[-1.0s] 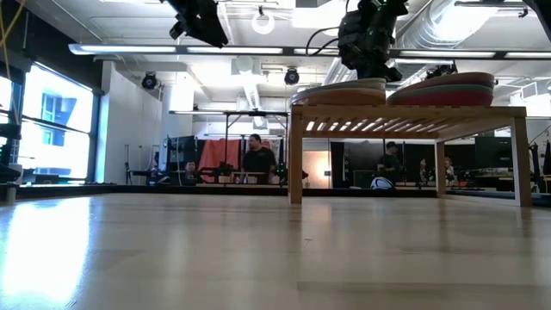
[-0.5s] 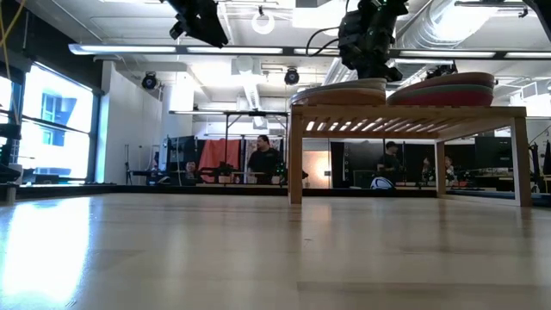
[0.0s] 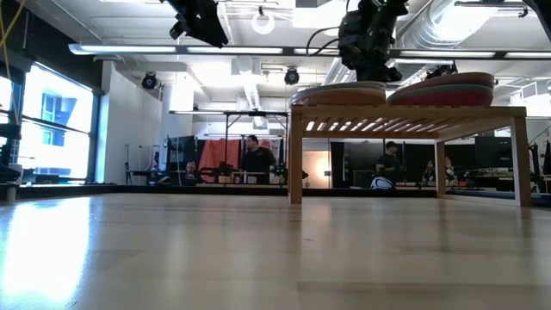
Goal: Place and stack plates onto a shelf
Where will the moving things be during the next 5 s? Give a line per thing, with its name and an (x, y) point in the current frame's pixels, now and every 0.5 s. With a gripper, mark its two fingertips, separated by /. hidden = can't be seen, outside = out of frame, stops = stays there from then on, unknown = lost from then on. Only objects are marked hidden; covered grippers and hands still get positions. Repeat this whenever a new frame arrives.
robot's left gripper: (222, 48)/(226, 45) (222, 48)/(226, 45) (222, 48)/(226, 45) (222, 48)/(226, 45) (223, 47)/(227, 44) (225, 41)/(228, 36) (199, 3)/outside outside (120, 12)/(109, 1) (101, 20)/(86, 9) (99, 18)/(84, 6)
robot's right gripper: (360, 97)/(362, 98) (357, 80)/(363, 85) (350, 68)/(356, 74) (348, 94)/(355, 98) (350, 104)/(357, 107) (332, 73)/(338, 78) (305, 21)/(310, 29) outside/(298, 5) outside outside outside

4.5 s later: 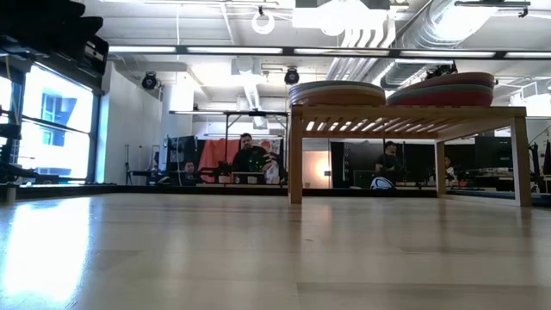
robot's left gripper: (101, 20)/(86, 9) (99, 18)/(84, 6) (98, 25)/(85, 11) (100, 39)/(88, 27) (117, 25)/(106, 16) (122, 34)/(113, 25) (121, 41)/(112, 32) stops
robot's right gripper: outside outside outside (438, 10)/(425, 25) (466, 30)/(449, 44) (467, 53)/(451, 65) (468, 61)/(452, 73) stops

